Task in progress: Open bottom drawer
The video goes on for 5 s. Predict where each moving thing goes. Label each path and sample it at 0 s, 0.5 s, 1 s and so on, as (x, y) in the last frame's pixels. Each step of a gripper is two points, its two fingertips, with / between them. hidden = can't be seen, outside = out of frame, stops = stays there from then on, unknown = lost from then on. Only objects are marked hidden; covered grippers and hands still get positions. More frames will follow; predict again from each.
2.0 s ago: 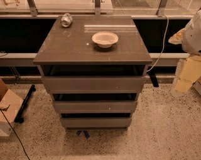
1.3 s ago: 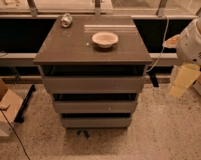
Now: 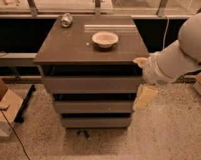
robot gripper with yellow fingers: (134, 61)/(136, 109) (128, 66)/(128, 112) (125, 71)/(123, 114) (122, 75)/(120, 117) (120, 80)/(116, 120) (118, 87)/(113, 125) (116, 94)/(111, 129) (115, 95)/(110, 130) (116, 97)/(110, 131) (117, 101)/(109, 132) (117, 104)/(109, 133)

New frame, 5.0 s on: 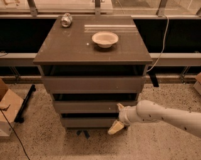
robot gripper with yellow fingers: (117, 104)/(109, 133) (118, 106)/(110, 134) (118, 108)/(109, 136) (118, 111)/(109, 138) (118, 114)/(108, 140) (118, 116)/(108, 141) (118, 116)/(107, 139) (117, 116)/(106, 138) (117, 114)/(106, 135) (117, 113)/(106, 133) (116, 113)/(105, 131)

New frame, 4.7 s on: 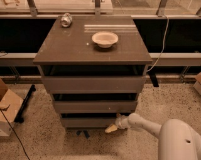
gray bottom drawer: (96, 121) (96, 121) (96, 122) (95, 123) (95, 124) (95, 124) (95, 124) (95, 124) (96, 124) (96, 126) (96, 128)
robot gripper with yellow fingers: (117, 113)/(106, 132) (115, 113)/(104, 130) (113, 114)/(105, 128) (111, 117)/(106, 126) (109, 120)/(106, 127) (109, 119)/(106, 127) (109, 119)/(105, 127) (111, 117)/(105, 130) (111, 119)/(106, 131) (110, 123)/(107, 131) (110, 128)/(107, 135)

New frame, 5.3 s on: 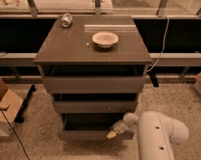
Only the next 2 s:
gray bottom drawer: (96, 128) (96, 129) (96, 130) (95, 133) (95, 136)
robot gripper with yellow fingers: (110, 129)/(107, 137) (114, 126)/(106, 142) (114, 128)/(105, 147) (114, 132)/(104, 150) (114, 136)/(104, 153)

